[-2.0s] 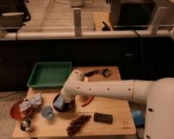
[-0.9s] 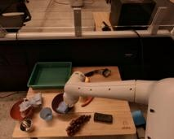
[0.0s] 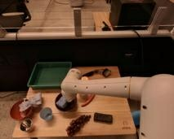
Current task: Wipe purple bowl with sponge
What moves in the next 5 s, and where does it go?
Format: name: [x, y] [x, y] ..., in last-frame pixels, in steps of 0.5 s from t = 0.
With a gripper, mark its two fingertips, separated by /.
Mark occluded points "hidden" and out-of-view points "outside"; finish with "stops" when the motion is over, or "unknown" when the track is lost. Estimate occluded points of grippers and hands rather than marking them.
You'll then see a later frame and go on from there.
blue sponge: [62, 102] [59, 102] [58, 105] [61, 106] [64, 105] [64, 103] [59, 101] [58, 103] [58, 105] [61, 105] [62, 103]
purple bowl: [66, 102] [63, 102] [62, 103] [62, 103] [64, 103] [65, 102] [63, 102] [61, 102] [60, 103] [62, 103] [64, 102]
robot's right gripper: [67, 100]/[66, 99] [63, 100]/[62, 99] [63, 102]/[61, 102] [65, 104]/[63, 103] [69, 103]/[68, 102] [68, 99]/[67, 99] [63, 99]/[62, 98] [62, 101]/[61, 100] [62, 103]/[61, 102] [65, 103]/[64, 102] [67, 100]/[66, 99]

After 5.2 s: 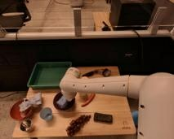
blue sponge: [62, 102] [59, 101] [57, 103] [58, 105] [59, 105] stops
purple bowl: [64, 101] [63, 101] [61, 102] stops
robot's right gripper: [67, 99]/[66, 98] [64, 98]/[63, 98] [61, 101]/[59, 100] [63, 103]/[61, 102] stops

